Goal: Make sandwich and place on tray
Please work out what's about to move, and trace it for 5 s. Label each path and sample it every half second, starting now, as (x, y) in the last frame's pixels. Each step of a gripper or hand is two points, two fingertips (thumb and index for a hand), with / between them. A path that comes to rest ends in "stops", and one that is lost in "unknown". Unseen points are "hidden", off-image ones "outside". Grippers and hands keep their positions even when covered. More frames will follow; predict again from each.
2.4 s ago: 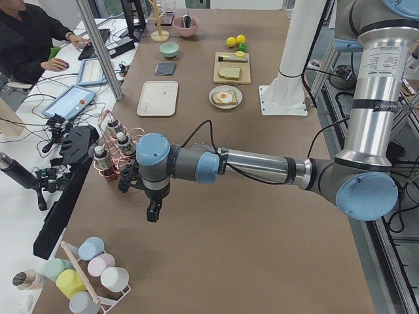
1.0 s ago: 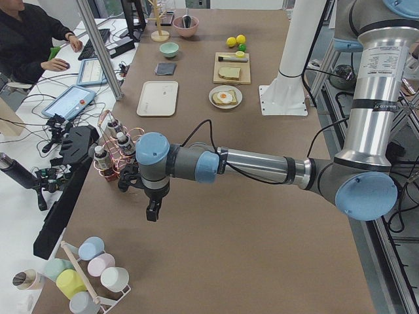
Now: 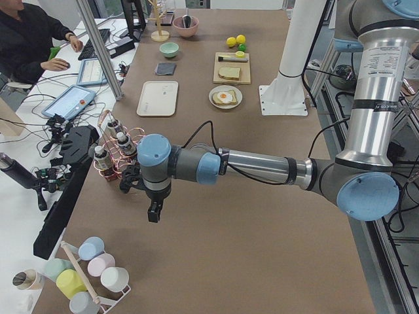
hand on the left: (64, 61)/(69, 64) (64, 61)/(69, 64) (62, 60)/(68, 63) (57, 54)/(62, 57) (53, 50)/(57, 52) (58, 50)/(61, 53) (62, 51)/(66, 54) (65, 51)/(69, 54) stops
hand on the right: (75, 50)/(79, 51) (61, 47)/(66, 48) (51, 45)/(55, 47) (53, 46)/(58, 47) (54, 46)/(60, 47) (60, 46)/(66, 48) (66, 46)/(71, 49) (70, 46)/(74, 49) stops
robot's left gripper: (157, 218)/(164, 195) (157, 218)/(164, 195) (158, 218)/(165, 195) (157, 210)/(164, 187) (152, 198)/(161, 177) (152, 185)/(161, 164) (157, 166)/(165, 147) (171, 142)/(175, 124) (183, 129)/(186, 112) (188, 125)/(190, 109) (191, 121)/(192, 106)
robot's right gripper: (203, 5)/outside (203, 5)/outside (203, 5)/outside (201, 4)/outside (200, 5)/outside (200, 5)/(198, 1) (199, 9)/(197, 6) (198, 17)/(195, 13) (200, 27)/(198, 24) (206, 37)/(205, 34) (218, 54)/(217, 50)

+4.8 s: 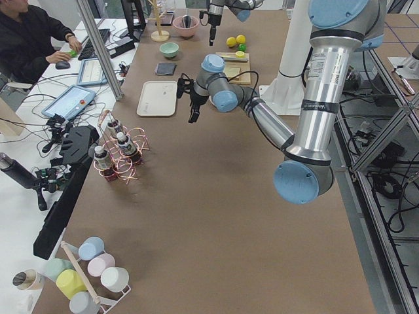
robot's right gripper: (211, 46)/(211, 42) (224, 59)/(223, 54) (231, 66)/(229, 61) (231, 69)/(230, 63) (231, 70)/(230, 66) (230, 69)/(230, 68) (231, 67)/(231, 66) (229, 68)/(228, 64) (227, 71)/(227, 67) (227, 70)/(227, 68) (228, 67)/(228, 66)

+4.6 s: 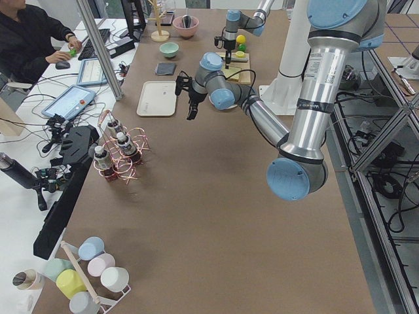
plain bread slice: (229, 73) (228, 73) (227, 74) (227, 75) (227, 82) hidden hidden hidden hidden hidden (224, 95)
robot's left gripper: (189, 119)/(190, 104) (189, 120)/(190, 105) (188, 120)/(190, 106) (187, 122)/(188, 107) (186, 123)/(187, 109) (186, 125)/(187, 110) (186, 125)/(187, 110) (186, 120)/(187, 105) (202, 107)/(201, 93) (217, 106)/(217, 93) (218, 111)/(218, 100)
robot's right gripper: (227, 69)/(227, 68) (228, 67)/(228, 66) (225, 62)/(225, 61) (221, 70)/(221, 70) (223, 82)/(223, 82) (222, 87)/(222, 87) (221, 88)/(221, 87) (217, 82)/(218, 79) (207, 66)/(209, 61) (199, 48)/(200, 42) (201, 36)/(201, 29)

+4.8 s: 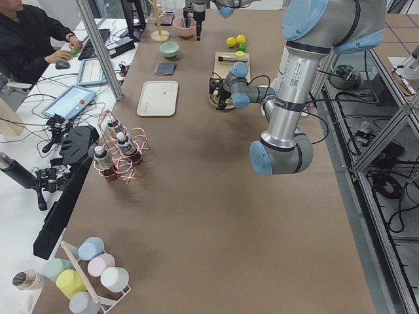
plain bread slice: (224, 95) (224, 95) (224, 95) (223, 94) (223, 93) (220, 91) (212, 83) (194, 80) (175, 78) (168, 82) (162, 86)
round white plate: (225, 97) (225, 97) (225, 97) (225, 96) (224, 96) (222, 94) (214, 86) (196, 83) (177, 81) (170, 85) (164, 88)
bread slice with fried egg: (225, 98) (225, 98) (225, 98) (224, 98) (223, 97) (221, 95) (214, 87) (196, 85) (177, 83) (170, 87) (164, 90)
robot's left gripper: (218, 109)/(218, 97) (218, 111)/(218, 104) (221, 112)/(221, 105) (224, 112)/(224, 106) (225, 109)/(225, 109) (222, 104)/(223, 104) (216, 97)/(216, 96) (206, 92)/(206, 92) (187, 93)/(187, 93) (173, 97)/(173, 97) (168, 98)/(168, 98)
robot's right gripper: (199, 41)/(200, 34) (202, 33)/(202, 27) (204, 30)/(203, 24) (204, 29)/(203, 23) (203, 27)/(203, 21) (202, 25)/(202, 20) (201, 23)/(201, 18) stops

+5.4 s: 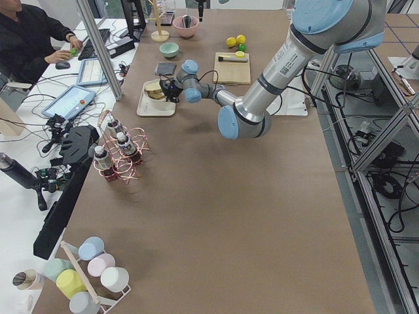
robot's left gripper: (168, 101)/(168, 101) (168, 104)/(168, 104) (168, 104)/(168, 103) (169, 107)/(166, 96) (171, 104)/(167, 89) (170, 113)/(168, 99) (160, 152)/(164, 137) (158, 193)/(163, 174) (172, 213)/(175, 190) (177, 221)/(180, 197) (177, 222)/(180, 198)
robot's right gripper: (202, 21)/(202, 16) (202, 21)/(202, 16) (203, 21)/(203, 15) (203, 21)/(203, 15) (203, 20)/(203, 14) (206, 13)/(205, 7) (212, 6)/outside (214, 7)/(215, 1) (212, 6)/(213, 0) stops

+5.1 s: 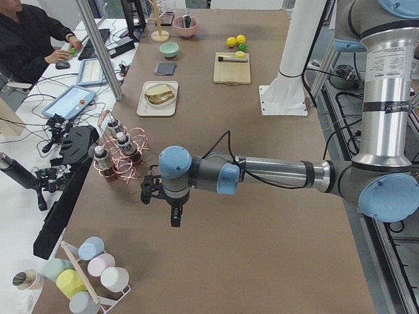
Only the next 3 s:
hand on the right: (71, 48)/(77, 51) (71, 48)/(77, 51) (71, 48)/(77, 51) (80, 41)/(88, 36) stops

